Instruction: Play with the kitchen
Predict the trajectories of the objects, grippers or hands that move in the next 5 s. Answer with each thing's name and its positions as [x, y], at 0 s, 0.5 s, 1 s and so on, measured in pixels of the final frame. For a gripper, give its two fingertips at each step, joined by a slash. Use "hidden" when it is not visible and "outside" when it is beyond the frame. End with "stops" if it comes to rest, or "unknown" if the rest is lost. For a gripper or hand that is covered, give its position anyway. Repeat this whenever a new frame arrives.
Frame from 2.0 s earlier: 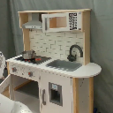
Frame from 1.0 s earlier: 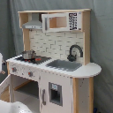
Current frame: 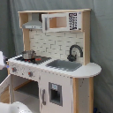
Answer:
gripper: [7, 60]/[8, 66] [6, 57]/[7, 63] [0, 56]/[1, 61] outside outside outside outside outside outside outside outside/[0, 62]

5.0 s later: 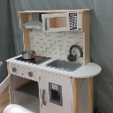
gripper: outside/[0, 62] outside/[1, 60] outside/[2, 57] outside/[4, 53] [1, 40]/[7, 49] [4, 33]/[9, 43] [6, 28]/[11, 40] [10, 28]/[15, 41] [16, 29]/[20, 43] [25, 27]/[28, 42] [34, 26]/[37, 40]

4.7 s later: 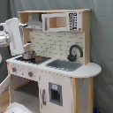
gripper: [29, 27]/[31, 41] [37, 26]/[39, 40] [43, 23]/[45, 37] [47, 27]/[48, 33] [54, 29]/[54, 29] [59, 26]/[59, 26] [63, 25]/[63, 25] [63, 24]/[63, 24] [57, 26]/[57, 26] [55, 25]/[55, 25] [54, 24]/[54, 24]

